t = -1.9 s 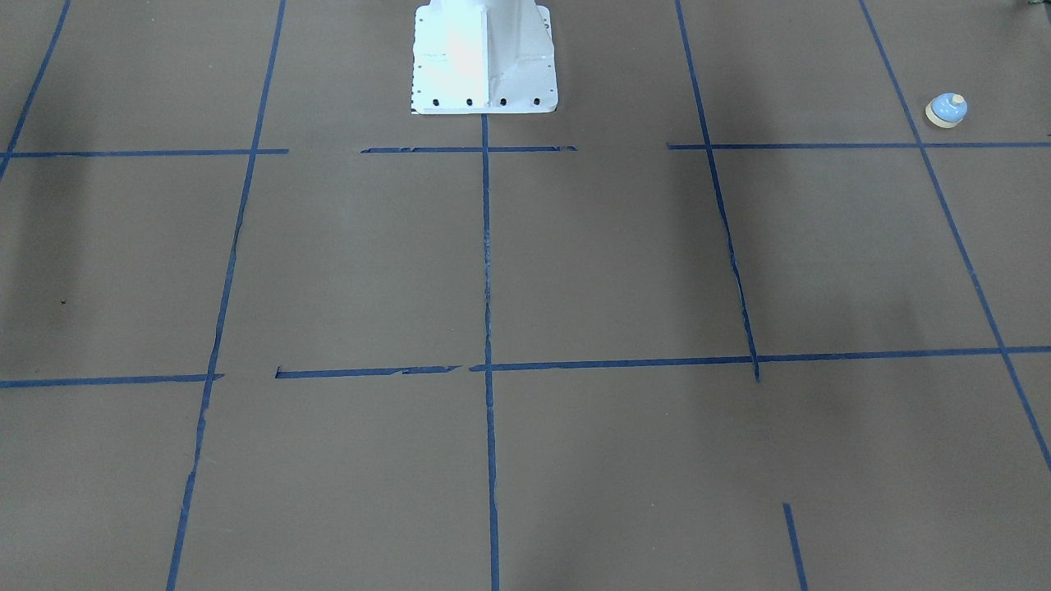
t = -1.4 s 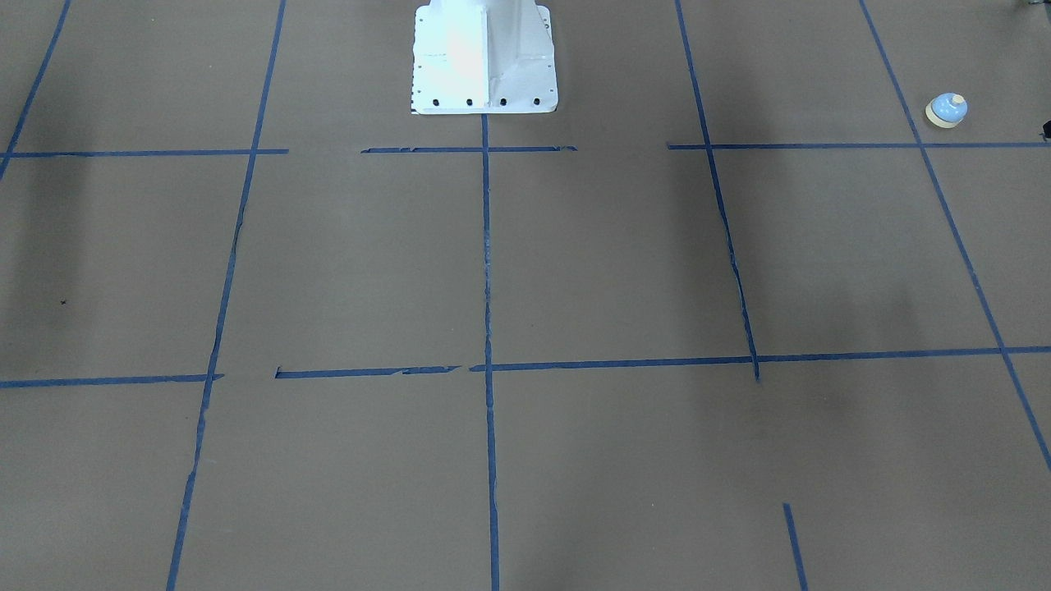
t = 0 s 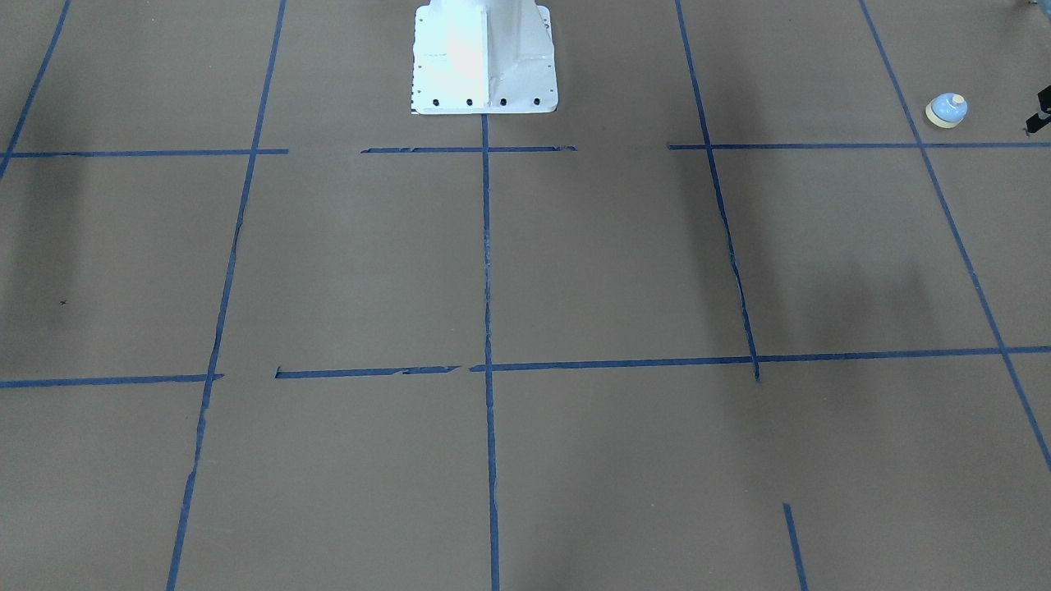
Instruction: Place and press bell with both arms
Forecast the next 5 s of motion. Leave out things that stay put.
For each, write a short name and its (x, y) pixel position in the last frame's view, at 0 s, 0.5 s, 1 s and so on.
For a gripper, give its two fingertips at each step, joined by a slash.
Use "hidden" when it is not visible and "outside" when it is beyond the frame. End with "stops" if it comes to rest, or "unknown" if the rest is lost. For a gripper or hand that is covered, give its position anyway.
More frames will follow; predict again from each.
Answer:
blue bell: (946, 110) (946, 110) (946, 110) (946, 110) (946, 110) (946, 110) (946, 110) (946, 110) (941, 110) (918, 109) (877, 136)
robot's left gripper: outside/(1030, 129) (1037, 132)/(984, 123) (1004, 121)/(957, 112) (987, 118)/(943, 107) (980, 115)/(936, 103) (973, 116)/(930, 102) (973, 116)/(932, 103) (966, 118)/(931, 107) (956, 125)/(927, 113) (926, 131)/(901, 113) (883, 159)/(858, 138)

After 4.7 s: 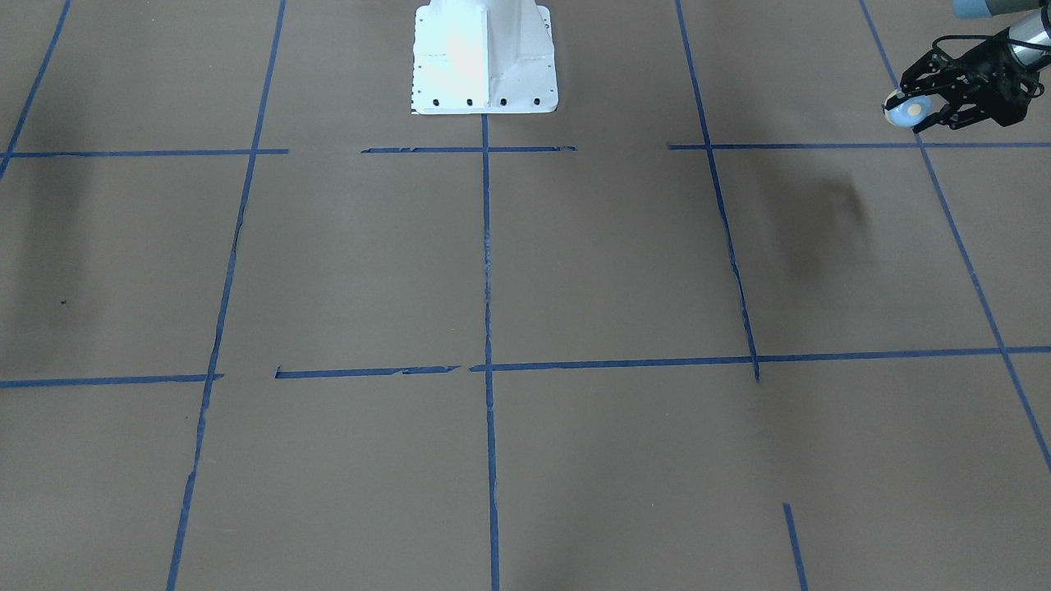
blue bell: (908, 108) (854, 158) (781, 202) (671, 236) (561, 271) (483, 297) (482, 303) (481, 309) (480, 314) stops
robot's left gripper: (913, 129)/(888, 109) (847, 196)/(820, 174) (737, 271)/(705, 247) (575, 297)/(539, 274) (501, 300)/(465, 280) (500, 315)/(463, 297) (492, 321)/(456, 304) (495, 326)/(459, 309) (508, 328)/(458, 306) (507, 330)/(452, 305) (544, 363)/(482, 339)
robot's right gripper: outside outside outside outside outside outside outside outside outside outside (1, 235)/outside

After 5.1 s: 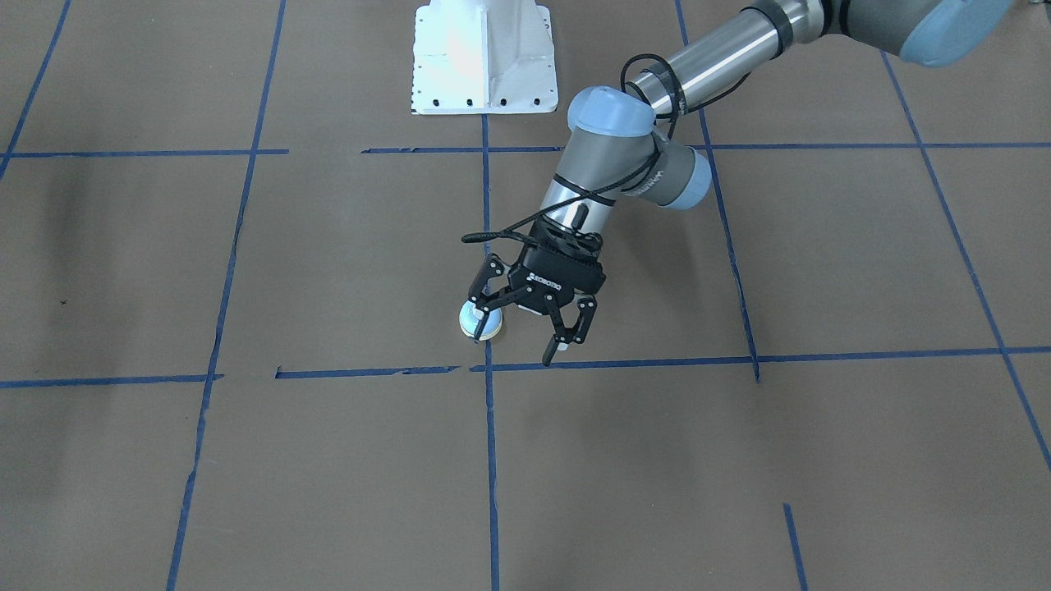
robot's left gripper: (575, 375)/(511, 354) (767, 383)/(701, 368) (914, 361)/(843, 343) (984, 337)/(911, 318) (1010, 328)/(934, 308) (1011, 325)/(935, 305) (1011, 324)/(934, 303) (1012, 313)/(938, 294) (1048, 281)/(979, 268) outside/(1048, 231) outside
robot's right gripper: (39, 247)/outside (270, 273)/(212, 279) (440, 268)/(389, 262) (470, 302)/(469, 302) (482, 310)/(482, 310) (486, 309)/(486, 309) (497, 301)/(497, 301) (401, 283)/(401, 283) (160, 273)/(159, 273) outside outside

